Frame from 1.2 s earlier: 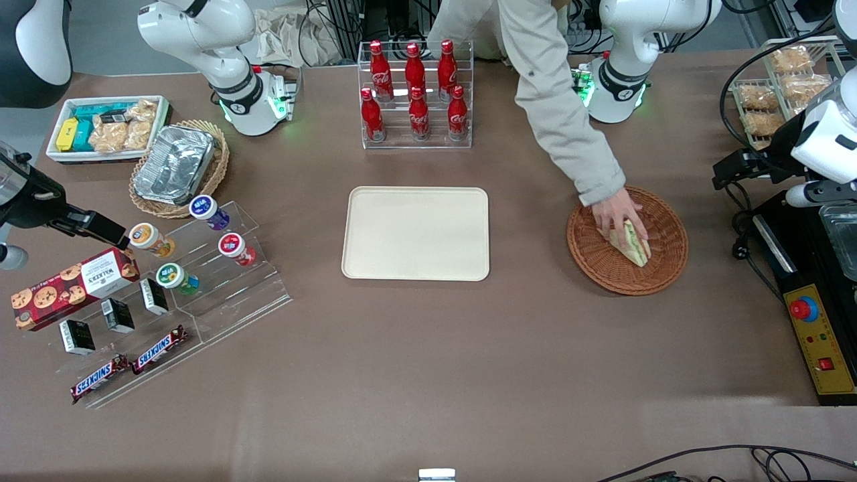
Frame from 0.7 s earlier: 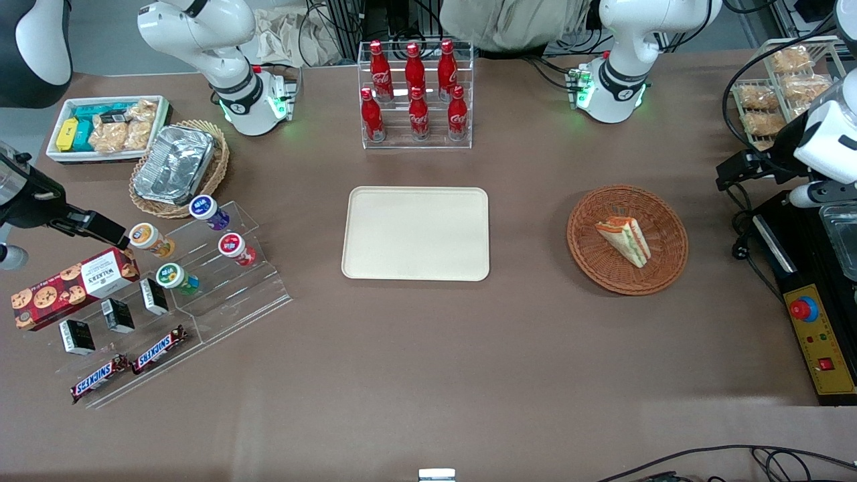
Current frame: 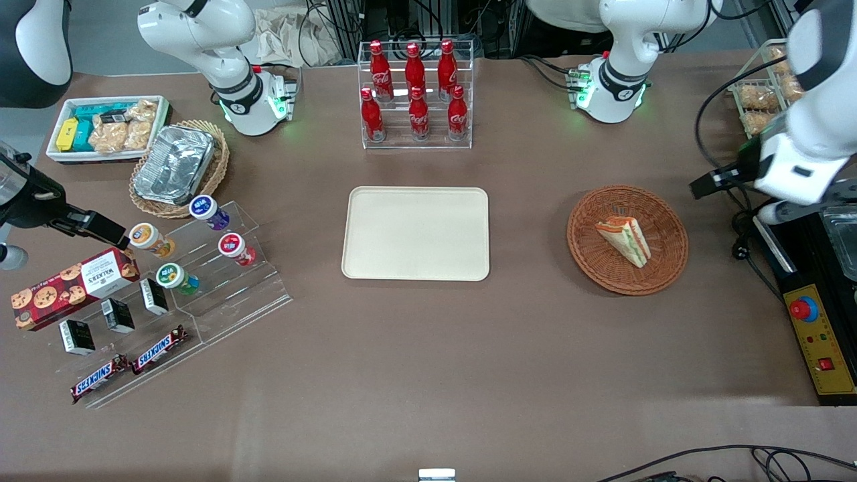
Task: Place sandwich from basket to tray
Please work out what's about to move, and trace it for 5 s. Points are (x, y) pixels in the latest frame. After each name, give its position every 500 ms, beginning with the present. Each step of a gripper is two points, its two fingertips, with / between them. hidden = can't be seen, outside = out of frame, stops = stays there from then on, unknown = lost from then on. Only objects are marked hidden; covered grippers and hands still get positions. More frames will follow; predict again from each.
wrapped triangular sandwich: (624, 240) (624, 240) (624, 240) (624, 240) (624, 240) (625, 240) (641, 230) (662, 208) (627, 199) (554, 204) (507, 217)
gripper: (698, 194)/(744, 178) (660, 221)/(693, 200) (645, 235)/(667, 209) (630, 242)/(649, 216) (620, 248)/(638, 221) (617, 242)/(626, 229) (635, 229)/(638, 224) (662, 201)/(666, 196) (642, 184)/(648, 181) (551, 175)/(558, 173) (480, 203)/(486, 202)

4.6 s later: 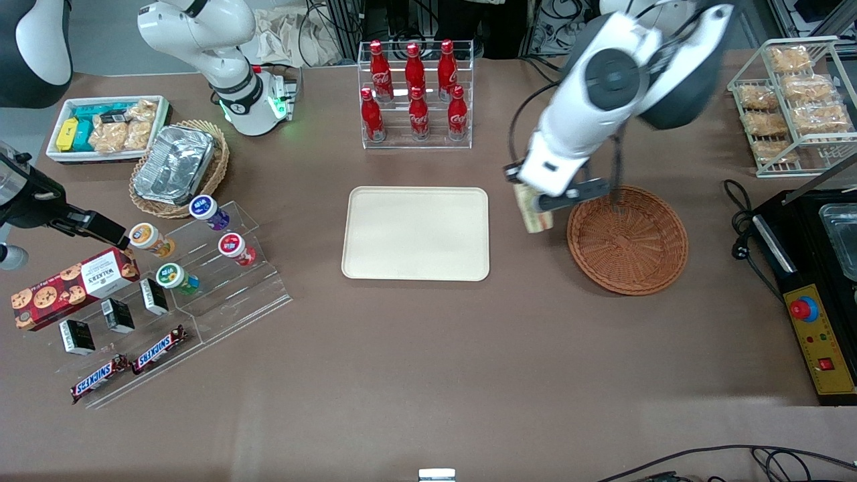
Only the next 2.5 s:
wrapped triangular sandwich: (533, 205) (497, 222) (460, 240) stops
gripper: (526, 183)/(532, 181) (473, 210)/(479, 209) (450, 225)/(455, 224) (446, 225)/(451, 224) (453, 229)/(480, 225) (518, 220)/(558, 209)

